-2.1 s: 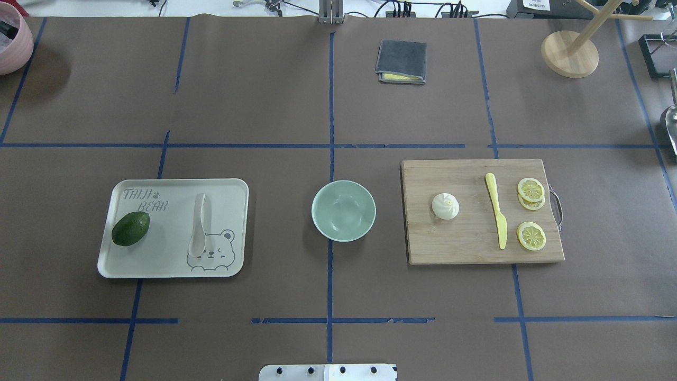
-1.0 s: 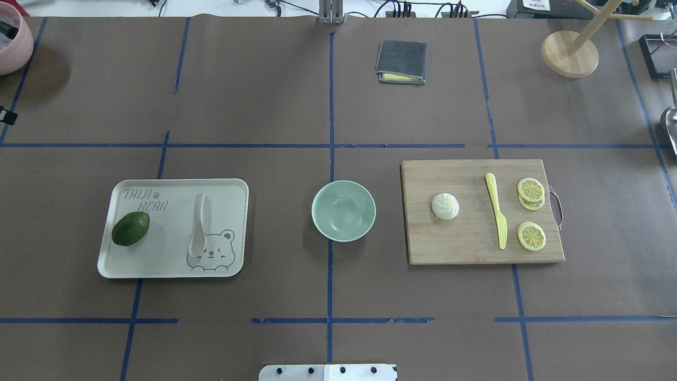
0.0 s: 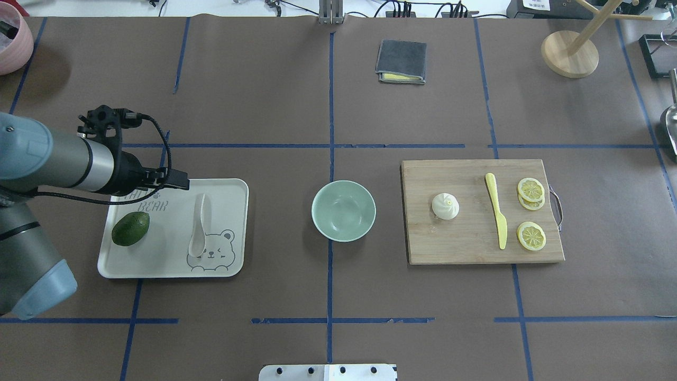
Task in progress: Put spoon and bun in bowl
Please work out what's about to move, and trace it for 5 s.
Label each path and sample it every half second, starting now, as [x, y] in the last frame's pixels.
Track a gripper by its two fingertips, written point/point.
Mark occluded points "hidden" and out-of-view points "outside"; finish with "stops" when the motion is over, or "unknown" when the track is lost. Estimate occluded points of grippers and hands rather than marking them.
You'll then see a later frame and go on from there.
white soup spoon: [199, 225] [199, 225] [199, 225] [199, 225] [199, 224] [201, 217] [251, 201] [314, 194] [337, 202] stops
robot's left gripper: [162, 195]/[199, 194] [185, 208]/[219, 207] [186, 212]/[218, 211] [189, 214]/[215, 213] [200, 214]/[207, 214] [203, 201]/[210, 200] [257, 178]/[264, 175] [311, 177]/[317, 174] [330, 190]/[337, 186] [316, 187]/[349, 167] [295, 174]/[329, 151]
robot's right gripper: outside outside outside outside outside [636, 110]/[676, 115] [554, 125]/[593, 133] [479, 151]/[518, 159] [447, 174]/[485, 182] [435, 190]/[474, 196] [428, 199]/[465, 203]

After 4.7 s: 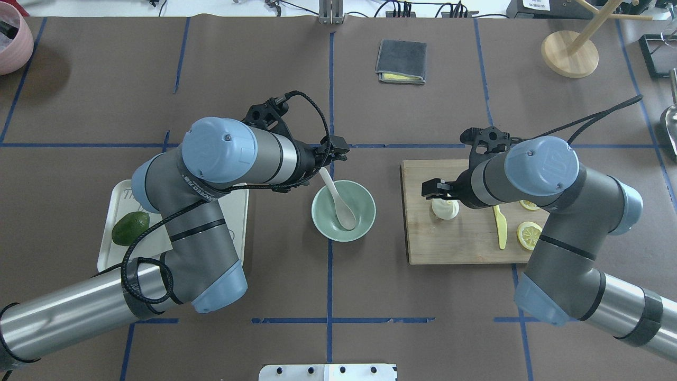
white steamed bun: [445, 206] [444, 203] [443, 200] [416, 181] [379, 182] [361, 190] [349, 206] [338, 223] [342, 220] stops
robot's left gripper: [309, 179]/[343, 157] [286, 170]/[320, 147] [252, 150]/[290, 131] [181, 124]/[223, 114] [110, 114]/[154, 114] [57, 106]/[103, 112] [15, 105]/[61, 115] outside/[30, 120] outside outside outside
robot's right gripper: [430, 195]/[468, 200] [430, 200]/[462, 204] [440, 199]/[448, 200] [413, 172]/[420, 173] [366, 177]/[371, 177] [341, 185]/[359, 186] [327, 183]/[367, 186] [335, 179]/[376, 182] [402, 158]/[446, 156] [527, 123]/[568, 116] [653, 114]/outside

